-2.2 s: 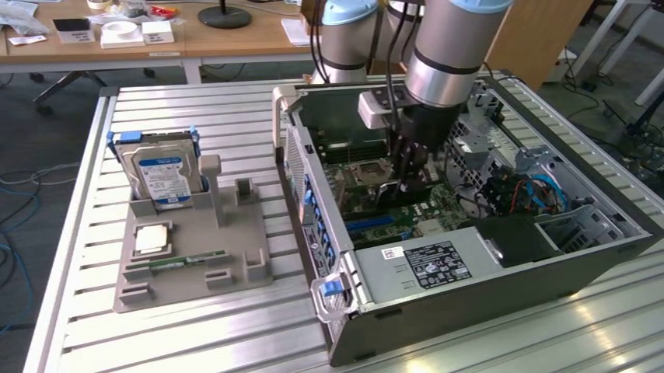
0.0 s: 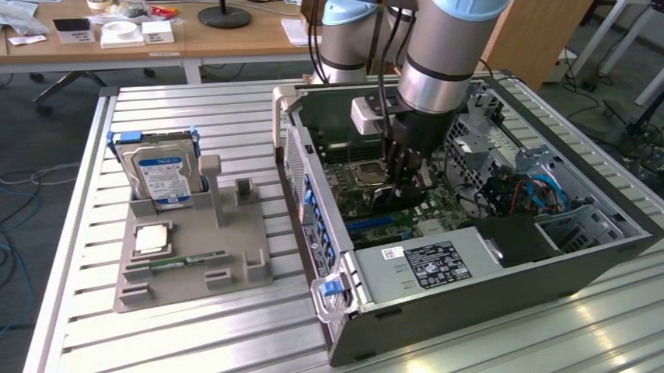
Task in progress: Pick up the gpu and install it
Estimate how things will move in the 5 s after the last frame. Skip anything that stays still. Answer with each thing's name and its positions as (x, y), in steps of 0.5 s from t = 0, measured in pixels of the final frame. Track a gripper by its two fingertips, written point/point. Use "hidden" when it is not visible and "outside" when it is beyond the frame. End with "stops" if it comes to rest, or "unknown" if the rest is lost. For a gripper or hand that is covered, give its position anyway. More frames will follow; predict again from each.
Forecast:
gripper: (390, 192)/(394, 200) (389, 192)/(393, 201) (388, 193)/(392, 201) (387, 194)/(390, 202) (384, 195)/(388, 203) (384, 196)/(387, 204) (383, 197)/(386, 205) stops

